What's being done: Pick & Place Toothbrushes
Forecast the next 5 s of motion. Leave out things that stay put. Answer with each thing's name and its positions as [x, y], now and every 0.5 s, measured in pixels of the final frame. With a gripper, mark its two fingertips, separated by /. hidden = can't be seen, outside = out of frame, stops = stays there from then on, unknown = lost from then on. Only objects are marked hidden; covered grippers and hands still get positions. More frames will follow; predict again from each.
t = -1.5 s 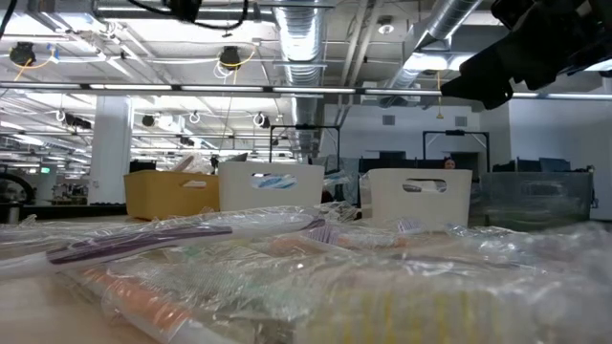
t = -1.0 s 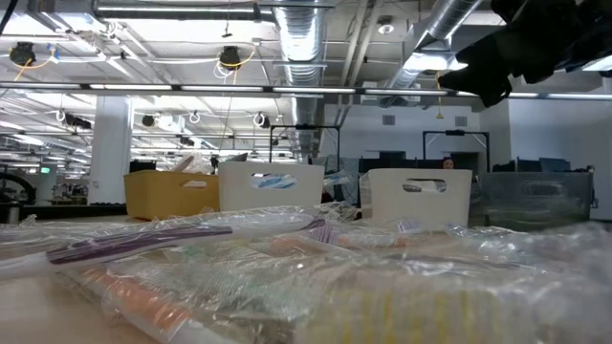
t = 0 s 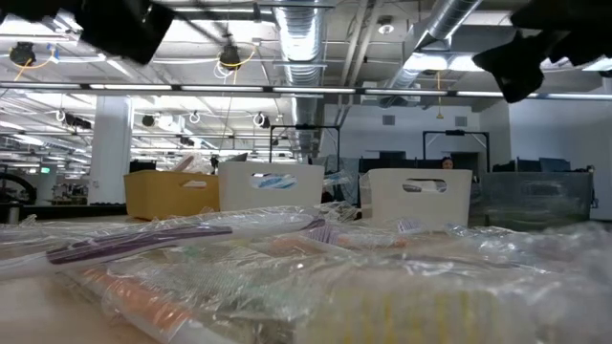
wrapped white and grey toothbrush: [48, 241] [48, 241] [48, 241] [48, 241] [48, 241] [48, 241] [47, 240] [44, 236] [72, 118] [154, 23] [235, 11]
robot's left gripper: [152, 39]/[82, 0] [126, 133]/[86, 111] [111, 165]/[75, 153] [113, 161]/[77, 148] [111, 160]/[75, 148] [99, 224]/[59, 225] [95, 260]/[67, 267] [95, 255]/[87, 257] [138, 97]/[131, 93] outside outside
robot's right gripper: [512, 19]/[476, 59] [524, 20]/[477, 66] [521, 16]/[474, 63] [521, 15]/[474, 63] [522, 15]/[475, 62] [521, 13]/[475, 62] [521, 13]/[475, 62] [523, 13]/[475, 62] [536, 11]/[482, 58] outside outside

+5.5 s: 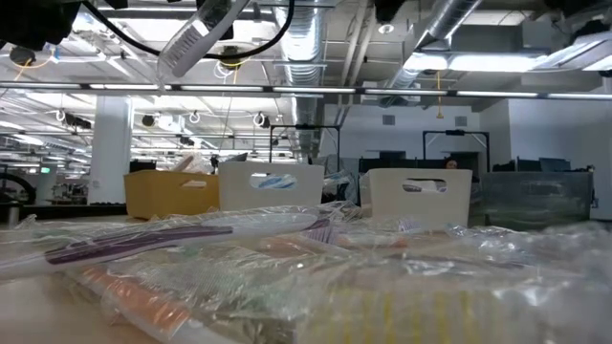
wrapped white and grey toothbrush: [235, 6] [265, 15] [295, 24] [325, 33] [404, 50] [423, 95] [430, 148] [424, 178] [426, 188] stops
white plastic bin: [417, 200] [417, 200] [417, 200] [417, 200] [417, 200] [417, 200] [418, 200] [433, 200] [443, 200] stops
robot's left gripper: outside outside outside outside [267, 17]/outside [223, 38]/[211, 18] [190, 62]/[177, 44] [182, 58]/[167, 39] [183, 58]/[167, 39] [181, 57]/[166, 37] [179, 55]/[162, 33]
robot's right gripper: outside outside outside outside [410, 5]/[412, 9] [400, 42]/[402, 45] [389, 125]/[392, 126] [398, 171]/[401, 171] [398, 182]/[403, 181] [398, 163]/[410, 159] [383, 70]/[396, 79]

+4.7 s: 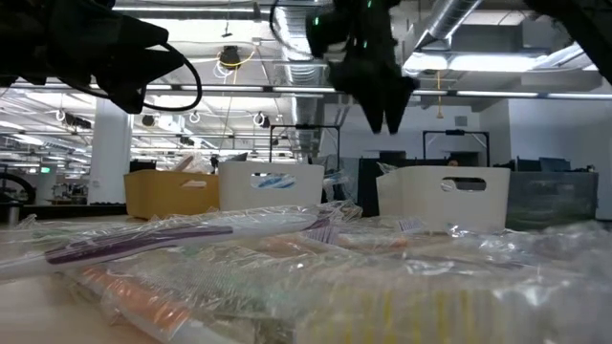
robot's left gripper: [181, 58]/[166, 37] [179, 55]/[162, 34] [180, 56]/[163, 34] [186, 58]/[171, 42] [189, 60]/[175, 44] [189, 62]/[175, 46] [188, 71]/[174, 55] [187, 74]/[172, 57] [185, 85]/[171, 69] stops
robot's right gripper: [379, 133]/[394, 134] [406, 19]/[414, 38] outside outside [587, 7]/[560, 39] [476, 66]/[417, 80] [399, 175]/[372, 171] [375, 206]/[348, 196] [365, 234]/[343, 220] [343, 227]/[331, 215] [353, 233]/[336, 219]

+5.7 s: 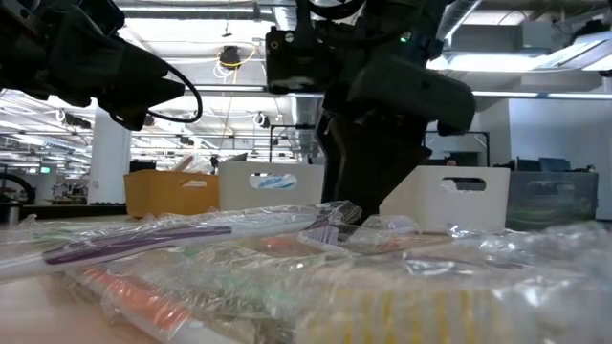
wrapped orange toothbrush: [314, 244] [311, 244] [309, 245] [309, 246] [315, 226] [320, 145] [320, 13] hidden hidden hidden hidden
wrapped purple and white toothbrush: [164, 239] [160, 239] [156, 240] [152, 241] stops
robot's left gripper: [182, 88]/[166, 71] [182, 89]/[166, 71] [181, 92]/[166, 76] [181, 94]/[165, 77] [181, 94]/[165, 78] [181, 95]/[165, 79] [185, 20]/outside outside outside outside outside
robot's right gripper: [335, 228]/[326, 217] [325, 225]/[322, 216] [313, 261]/[312, 245] [320, 271]/[319, 266] [315, 244]/[315, 243] [371, 171]/[370, 170] [323, 23]/[323, 24] outside outside outside outside

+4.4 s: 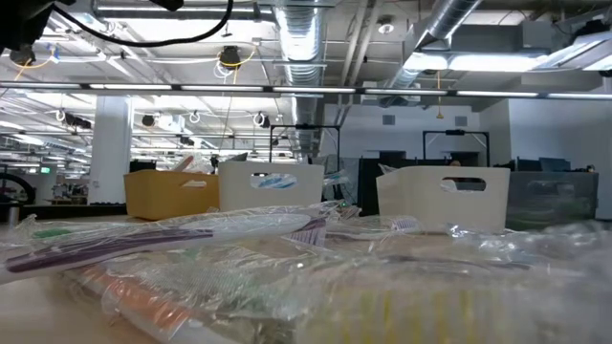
wrapped orange toothbrush: hidden hidden hidden hidden [247, 33] [223, 38] [192, 70] [182, 100] [180, 121] [178, 142] [176, 155]
robot's left gripper: outside outside outside outside outside outside [193, 68]/[192, 68] [185, 118]/[184, 118] [187, 148]/[185, 150] [187, 150]/[185, 151] [187, 154]/[185, 155]

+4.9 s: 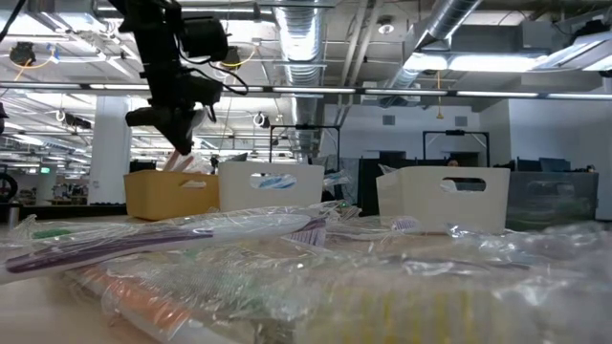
wrapped orange toothbrush: [177, 153] [168, 169] [161, 172] [161, 172] [162, 173] stops
robot's left gripper: [187, 153]/[185, 154] [174, 165]/[171, 166] [163, 176]/[159, 178] [164, 177]/[160, 178] [164, 176]/[158, 179] [171, 162]/[160, 168] [173, 137]/[165, 143] [216, 87]/[213, 77] [195, 42]/[177, 20] outside outside
robot's right gripper: outside outside outside outside outside outside outside outside outside outside/[392, 50] outside/[448, 15]

